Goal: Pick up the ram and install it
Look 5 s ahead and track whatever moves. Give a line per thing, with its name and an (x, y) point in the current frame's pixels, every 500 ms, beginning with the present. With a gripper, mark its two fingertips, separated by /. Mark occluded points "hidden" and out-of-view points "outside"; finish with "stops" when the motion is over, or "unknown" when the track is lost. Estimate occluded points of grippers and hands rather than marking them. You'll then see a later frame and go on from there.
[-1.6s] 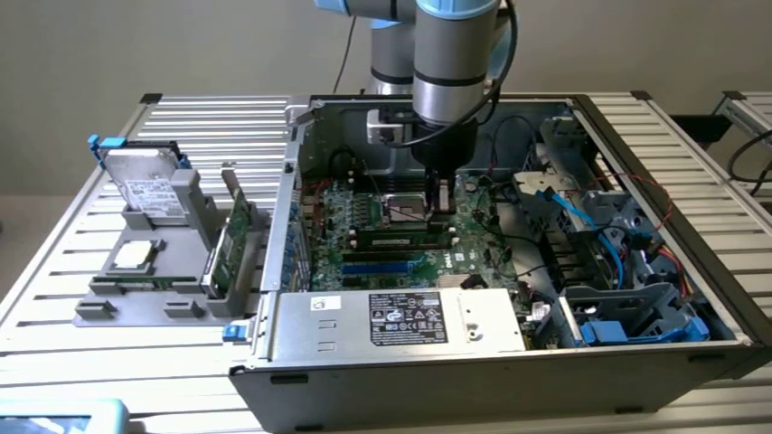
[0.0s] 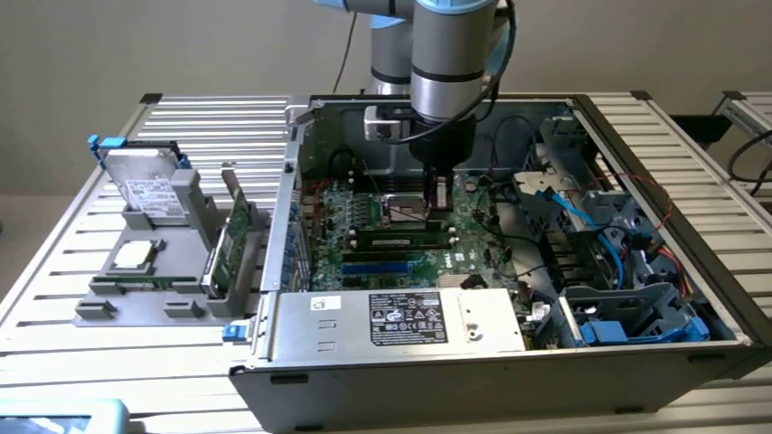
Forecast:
gripper: (431, 230)/(431, 230) (418, 230)/(418, 230) (403, 231)/(403, 231) (393, 231)/(393, 232) (391, 231)/(391, 232) (386, 231)/(386, 232) (382, 232)/(382, 232) (378, 232)/(378, 232) stops

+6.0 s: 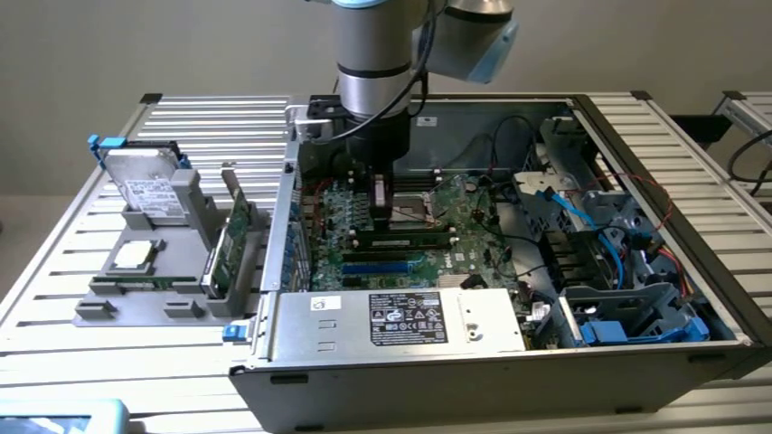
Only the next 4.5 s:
gripper: (380, 229)/(380, 229) (391, 228)/(391, 228) (404, 227)/(404, 227) stops

